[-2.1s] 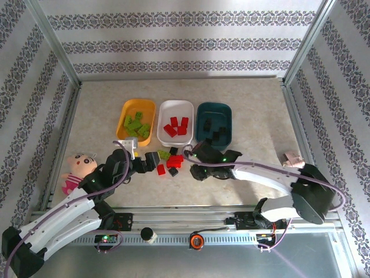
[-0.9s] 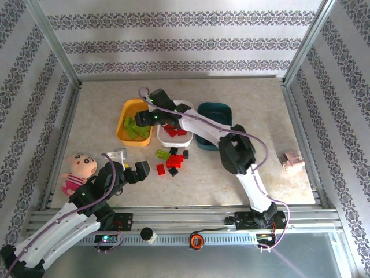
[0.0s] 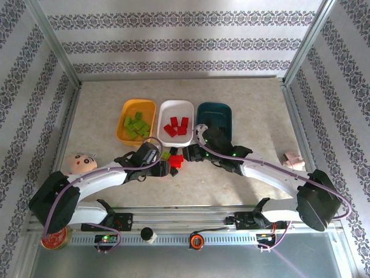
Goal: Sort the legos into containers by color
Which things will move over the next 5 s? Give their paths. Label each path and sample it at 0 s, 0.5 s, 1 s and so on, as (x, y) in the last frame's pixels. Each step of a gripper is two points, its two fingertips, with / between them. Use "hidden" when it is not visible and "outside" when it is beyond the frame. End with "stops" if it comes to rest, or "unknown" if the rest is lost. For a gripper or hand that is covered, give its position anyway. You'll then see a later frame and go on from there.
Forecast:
robot's left gripper: (155, 167)/(167, 168) (157, 168)/(167, 168) (157, 167)/(163, 168) (167, 133)/(173, 133) (171, 120)/(180, 120) (166, 121)/(179, 120) (154, 151)/(167, 150) (150, 152)/(163, 151) (147, 153)/(162, 151) (145, 155)/(161, 153) (148, 160)/(163, 159)
robot's right gripper: (184, 150)/(195, 147) (189, 149)/(200, 146) (190, 148)/(201, 145) (195, 146)/(207, 144) (199, 152)/(210, 151) (194, 158)/(205, 156) (185, 155)/(195, 153) (182, 153)/(191, 152) (189, 156)/(193, 156) (205, 145)/(208, 145) (212, 127)/(216, 127)

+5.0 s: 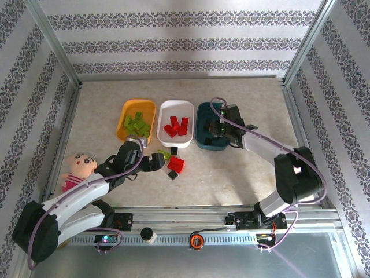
black lego brick: (173, 175) (173, 175) hidden hidden hidden hidden (203, 133) stops
robot's left gripper: (148, 159)/(163, 159) (166, 165)/(180, 171) (167, 170)/(178, 177) (174, 176)/(180, 180) (196, 139)/(202, 141) (204, 123)/(214, 125) (183, 132)/(195, 135) (152, 154)/(168, 157) (148, 159)/(165, 161) stops
robot's right gripper: (213, 127)/(216, 127) (208, 126)/(219, 127) (210, 129)/(221, 130) (212, 130)/(223, 132) (220, 138)/(231, 140) (222, 142)/(234, 145) (207, 152)/(218, 152) (177, 167)/(188, 163) (174, 161)/(183, 156) (174, 163)/(180, 160) (176, 164)/(180, 162)

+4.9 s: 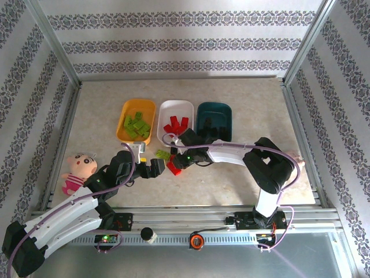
red lego brick: (176, 160) (186, 164) (187, 164) (189, 163) (190, 160) (191, 151) (189, 140) (187, 130) (186, 126) (186, 126) hidden
red lego brick: (173, 168) (182, 172) (183, 170) (183, 169) (183, 169) (183, 169) (183, 169) (183, 169) hidden hidden (176, 124)
robot's right gripper: (176, 164)/(180, 162) (183, 168)/(190, 164) (186, 167)/(190, 165) (187, 165)/(196, 161) (191, 166)/(195, 164) (184, 144)/(187, 142) (174, 126)/(186, 124) (180, 161)/(194, 156) (182, 171)/(190, 167) (181, 156)/(185, 154) (177, 127)/(183, 126)

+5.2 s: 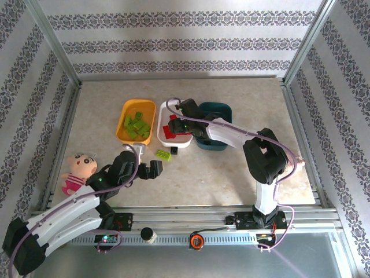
green lego brick: (163, 155) (165, 155) (166, 155) (163, 151) hidden hidden (148, 113) stops
robot's left gripper: (142, 160)/(160, 163) (152, 159)/(170, 165) (156, 155)/(171, 161) (155, 159)/(166, 162) (135, 130)/(146, 128) (138, 119)/(151, 115) (133, 121)/(149, 115) (129, 138)/(143, 132) (129, 141)/(143, 134) (128, 142)/(142, 135) (127, 145)/(141, 139)
robot's right gripper: (172, 126)/(184, 124) (182, 134)/(195, 131) (188, 132)/(201, 130) (192, 134)/(205, 132) (194, 141)/(207, 139) (193, 152)/(206, 149) (178, 161)/(192, 157) (171, 154)/(184, 152) (172, 151)/(178, 151) (183, 150)/(188, 149) (214, 136)/(220, 137)

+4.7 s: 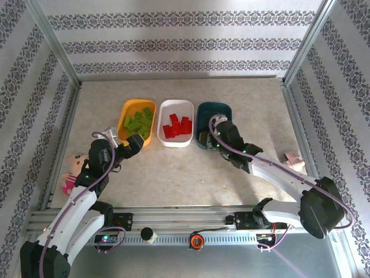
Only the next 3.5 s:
robot's left gripper: (128, 143)/(141, 137) (127, 147)/(141, 140) (115, 141)/(132, 135) (111, 128)/(132, 129) (110, 134)/(130, 135) (107, 129)/(127, 128) stops
robot's right gripper: (202, 136)/(206, 136) (210, 130)/(222, 132) (211, 128)/(230, 128) (217, 129)/(237, 131) (220, 130)/(240, 132) (224, 129)/(244, 131) (247, 121)/(269, 126) (241, 128)/(261, 128)

